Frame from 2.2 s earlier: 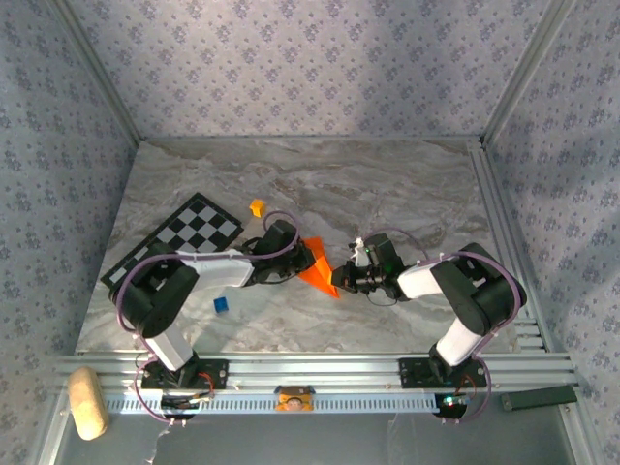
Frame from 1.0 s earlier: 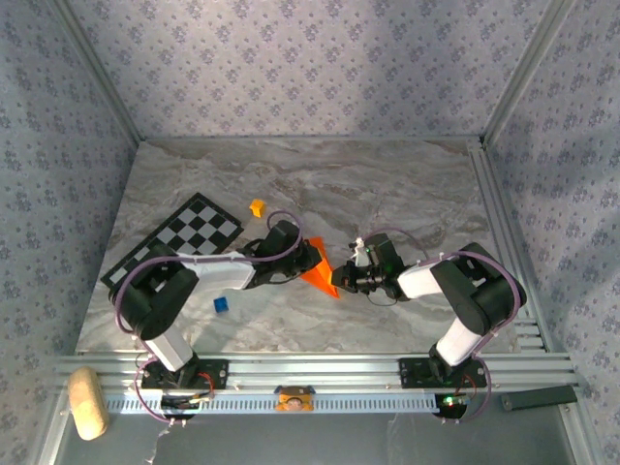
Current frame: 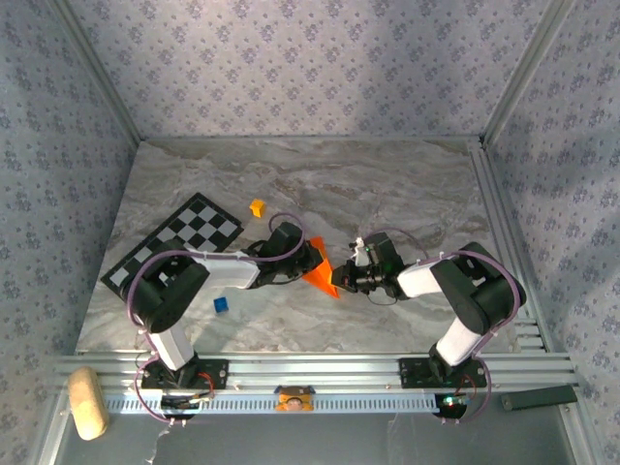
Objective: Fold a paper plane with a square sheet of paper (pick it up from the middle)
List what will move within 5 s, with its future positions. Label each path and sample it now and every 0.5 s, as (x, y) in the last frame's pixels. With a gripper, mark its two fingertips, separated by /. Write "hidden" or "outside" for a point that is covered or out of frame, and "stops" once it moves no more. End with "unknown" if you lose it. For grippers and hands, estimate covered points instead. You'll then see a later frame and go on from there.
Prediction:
robot's right gripper: (329, 281)/(329, 281) (329, 282)/(329, 282) (329, 282)/(329, 282) (328, 282)/(329, 282) (328, 282)/(328, 282) (328, 282)/(328, 282) (328, 282)/(328, 282) (329, 285)/(331, 286) (332, 290)/(334, 291) (336, 295)/(338, 296) (337, 296)/(338, 297)

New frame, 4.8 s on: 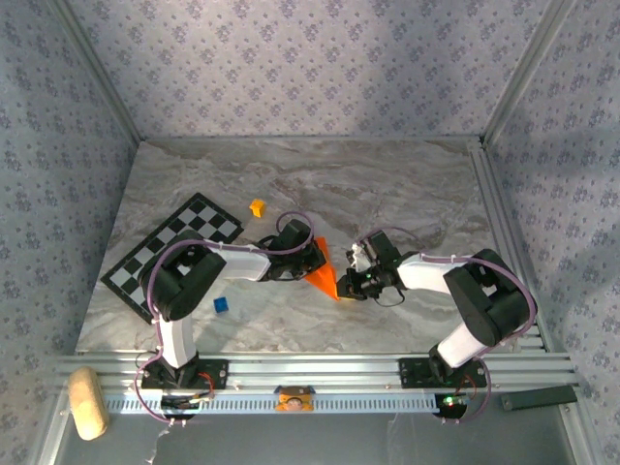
robot's right gripper: (336, 296)/(338, 296) (337, 296)/(339, 297) (333, 282)/(334, 282) (324, 288)/(325, 288) (329, 293)/(330, 293) (340, 305)/(340, 305) (327, 278)/(328, 278) stops

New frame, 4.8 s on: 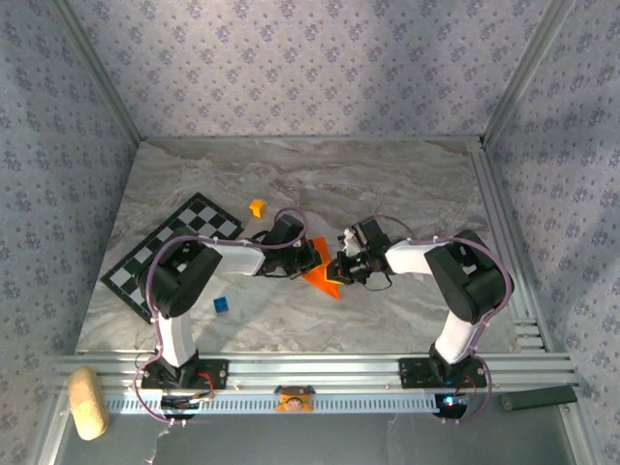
robot's left gripper: (319, 263)/(319, 263) (308, 248)/(308, 248) (293, 235)/(293, 235) (311, 233)/(312, 233) (310, 255)/(310, 255) (300, 242)/(300, 241) (301, 230)/(302, 229) (313, 254)/(313, 253) stops
robot's right gripper: (326, 279)/(327, 280) (327, 279)/(327, 280) (327, 279)/(327, 279) (327, 280)/(327, 280) (327, 280)/(327, 280) (327, 279)/(327, 279) (328, 280)/(328, 280) (329, 281)/(329, 281) (318, 268)/(319, 268) (319, 275)/(319, 275) (333, 291)/(333, 291)

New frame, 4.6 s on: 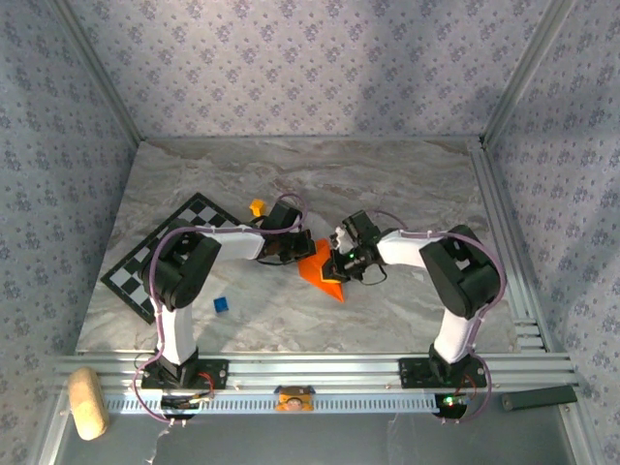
robot's right gripper: (322, 279)/(322, 279) (337, 294)/(337, 294) (340, 295)/(340, 295) (323, 279)/(324, 279) (338, 299)/(340, 300) (341, 291)/(348, 296) (340, 298)/(348, 303) (338, 298)/(344, 301) (333, 288)/(340, 292) (335, 285)/(338, 287) (340, 283)/(340, 283)

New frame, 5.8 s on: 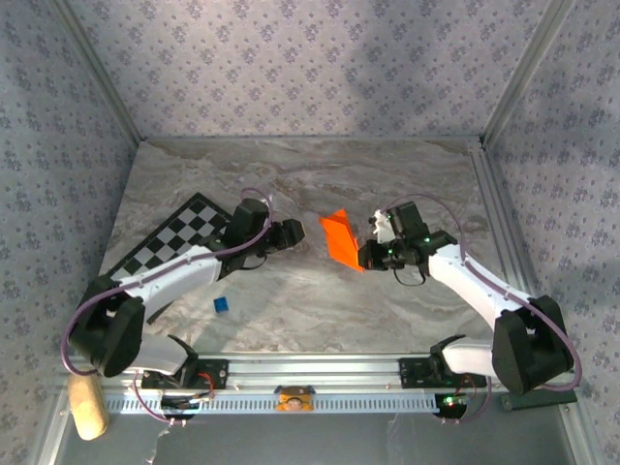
orange folded paper: (342, 239) (348, 232) (355, 229) (358, 231) (343, 244) (329, 257) (324, 263) (325, 265) stops
robot's left gripper: (288, 236)/(302, 231) (282, 233)/(296, 228) (267, 234)/(285, 226) (260, 239)/(278, 230) (256, 238)/(274, 228) (255, 240)/(273, 229) (267, 248)/(281, 240) (280, 247)/(291, 240) (303, 249)/(308, 247) (314, 254)/(317, 252) (314, 258)/(315, 257)
robot's right gripper: (358, 261)/(358, 261) (360, 257)/(360, 257) (382, 257)/(382, 257) (378, 258)/(379, 258) (351, 278)/(352, 277) (322, 288)/(331, 282) (329, 268)/(330, 268) (325, 283)/(326, 283) (324, 284)/(325, 284) (323, 283)/(324, 284) (325, 276)/(328, 278)

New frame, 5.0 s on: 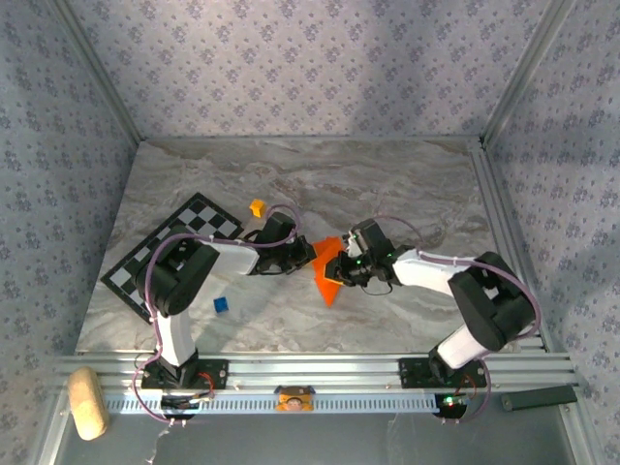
robot's left gripper: (314, 258)/(315, 257) (317, 260)/(317, 260) (317, 261)/(317, 261) (317, 261)/(318, 261) (317, 261)/(318, 261) (317, 261)/(318, 261) (317, 261)/(318, 261) (317, 261)/(318, 261) (317, 261)/(318, 261) (308, 261)/(318, 258) (316, 261)/(328, 262)
robot's right gripper: (325, 276)/(329, 277) (346, 267)/(352, 272) (346, 271)/(352, 276) (343, 263)/(349, 268) (340, 259)/(345, 262) (339, 260)/(343, 263) (342, 262)/(346, 266) (341, 264)/(345, 267) (341, 264)/(343, 266) (342, 265)/(343, 265) (345, 258)/(345, 258)

